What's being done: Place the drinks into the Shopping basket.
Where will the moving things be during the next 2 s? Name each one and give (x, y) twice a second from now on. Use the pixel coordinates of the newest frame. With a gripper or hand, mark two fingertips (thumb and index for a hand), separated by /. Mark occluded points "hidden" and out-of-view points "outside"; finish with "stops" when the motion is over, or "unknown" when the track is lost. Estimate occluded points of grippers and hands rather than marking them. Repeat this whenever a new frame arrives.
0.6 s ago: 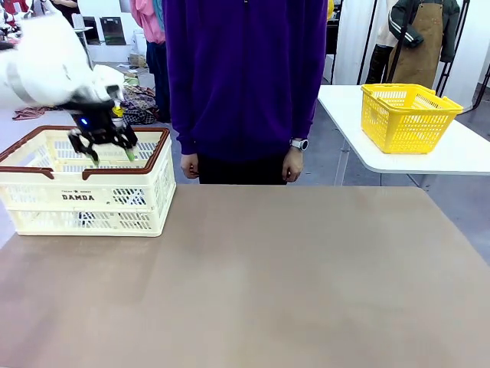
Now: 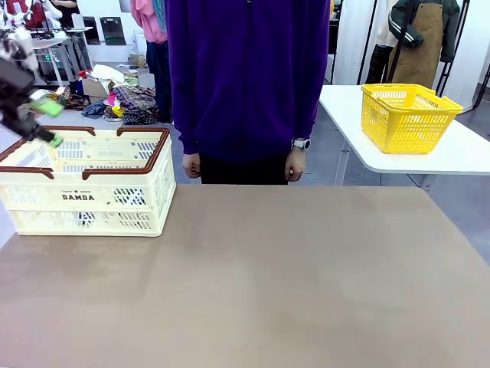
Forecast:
human hand on the right: (287, 179)/(291, 179) (288, 180)/(292, 180) (288, 178)/(292, 178) (285, 173)/(290, 174) (286, 169)/(290, 169)
robot's left gripper: (62, 116)/(62, 140) (27, 133)/(45, 170) (36, 127)/(53, 164) stops

